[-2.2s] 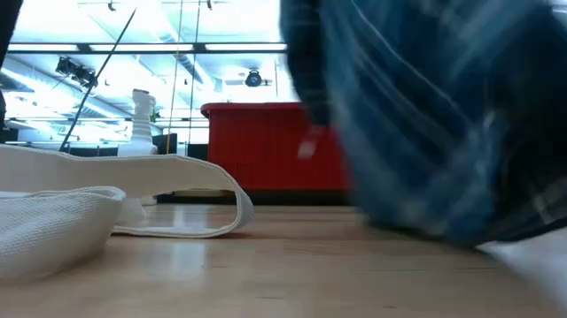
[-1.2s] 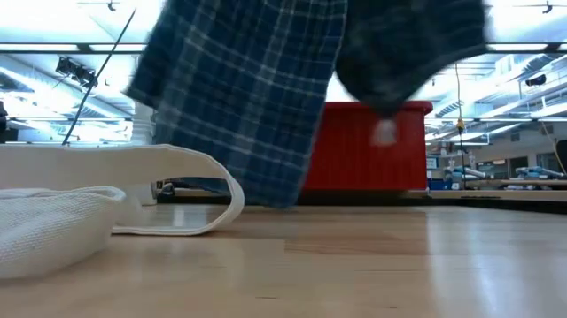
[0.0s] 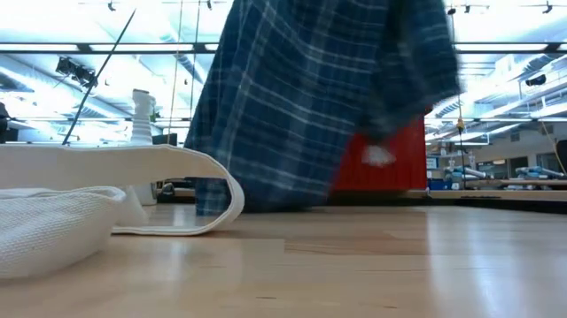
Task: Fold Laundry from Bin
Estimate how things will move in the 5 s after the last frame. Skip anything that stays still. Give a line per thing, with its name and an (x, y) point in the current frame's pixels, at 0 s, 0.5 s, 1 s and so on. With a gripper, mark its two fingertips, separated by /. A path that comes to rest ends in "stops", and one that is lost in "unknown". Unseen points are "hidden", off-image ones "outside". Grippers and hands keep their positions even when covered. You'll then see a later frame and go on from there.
blue plaid garment: (315, 97) (249, 96) (203, 95) (195, 97) (197, 97) (199, 97) (271, 101) (343, 105) (374, 98) (377, 88) hidden
robot's right gripper: outside outside outside/(337, 4) (343, 26)/(355, 28) (319, 8)/(327, 23) (277, 2)/outside outside outside outside outside outside

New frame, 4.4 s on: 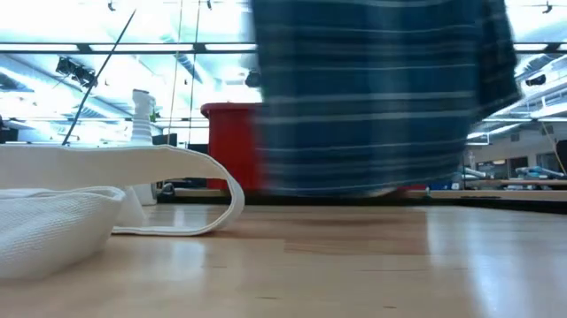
blue plaid garment: (377, 88) hidden hidden hidden (405, 119) (412, 119) (412, 117) (409, 117) (397, 116) (339, 113) (284, 107)
robot's left gripper: outside outside outside outside outside outside/(238, 1) outside/(263, 2) outside/(311, 3) outside outside outside

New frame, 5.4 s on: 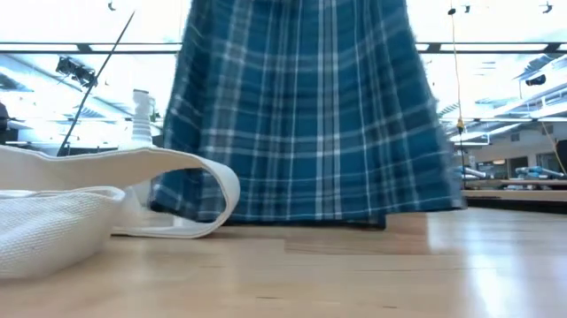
blue plaid garment: (306, 113) (307, 79) (276, 104) (252, 102) (288, 102) (280, 110) (272, 116) (266, 120) (259, 125) (239, 146) (266, 110)
robot's left gripper: outside outside outside outside outside (121, 17)/(120, 17) (235, 59)/(235, 59) (220, 68)/(220, 67) (218, 84)/(218, 84) (211, 90)/(211, 90) outside
robot's right gripper: outside outside outside outside outside outside outside outside/(325, 39) (334, 34)/(339, 91) (386, 104)/(382, 127) outside

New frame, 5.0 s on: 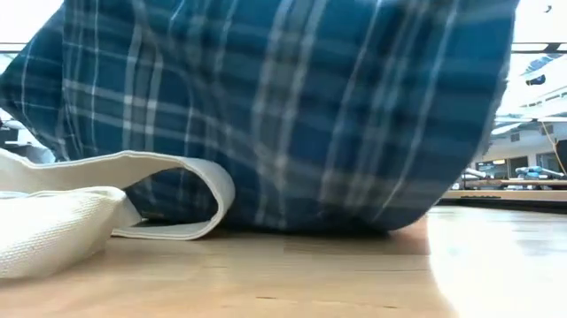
blue plaid garment: (266, 110) (279, 119) (291, 128) (294, 146) (292, 163) (291, 181) (288, 184) (293, 192) (294, 193) (321, 197) (354, 201)
robot's left gripper: outside outside (219, 20)/(217, 19) (249, 70)/(249, 70) (252, 120)/(252, 120) (242, 159)/(242, 159) (239, 128)/(244, 136) (227, 104)/(228, 125) (262, 139)/(261, 147) (245, 194)/(242, 204) (256, 153)/(237, 151)
robot's right gripper: outside outside (391, 18)/(390, 20) (367, 66)/(368, 67) (359, 106)/(359, 106) (345, 160)/(346, 158) (358, 114)/(365, 110) (365, 113)/(370, 116) (336, 138)/(344, 139) (365, 213)/(368, 208) (442, 212)/(436, 214)

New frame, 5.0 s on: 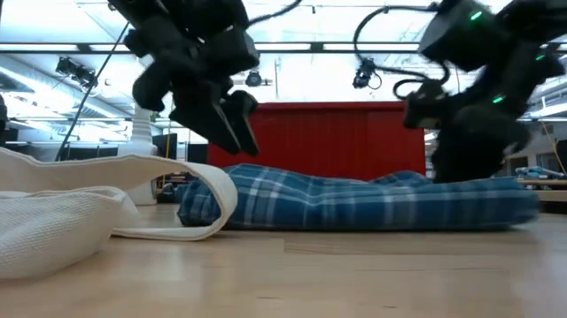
blue plaid garment: (354, 201) (364, 202) (373, 203) (378, 203) (364, 188) (343, 150) (321, 147) (299, 145) (280, 142) (274, 137) (267, 132)
robot's left gripper: (256, 153)/(237, 151) (277, 134)/(260, 135) (291, 175)/(257, 199) (274, 206)/(241, 240) (261, 160)/(260, 161) (271, 112)/(271, 112) (275, 114)/(275, 114) (265, 78)/(265, 78) (250, 71)/(249, 71) (239, 64)/(238, 64) (225, 49)/(224, 48)
robot's right gripper: (442, 212)/(436, 214) (387, 134)/(383, 134) (382, 168)/(384, 160) (383, 157)/(385, 150) (378, 103)/(373, 95) (357, 70)/(356, 69) (330, 100)/(346, 74) (372, 149)/(386, 120) (393, 158)/(398, 116) (378, 135)/(372, 89) (373, 176)/(360, 139)

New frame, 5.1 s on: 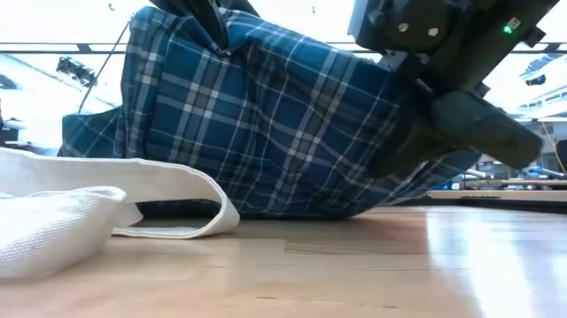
blue plaid garment: (266, 131) (297, 132) (338, 128) (346, 111) (368, 113) (351, 113) (342, 118) (343, 125) (353, 128) (368, 125) (368, 119)
robot's left gripper: (223, 47)/(222, 46) (237, 72)/(235, 71) (201, 141)/(197, 139) outside (244, 31)/(243, 29) outside (226, 56)/(225, 54) (237, 74)/(236, 72) (216, 48)/(213, 46) (253, 50)/(193, 10) (287, 106)/(261, 89)
robot's right gripper: (374, 176)/(362, 151) (471, 143)/(464, 141) outside outside (534, 11)/(526, 17) outside (521, 5)/(516, 12) (448, 72)/(446, 76) outside outside outside

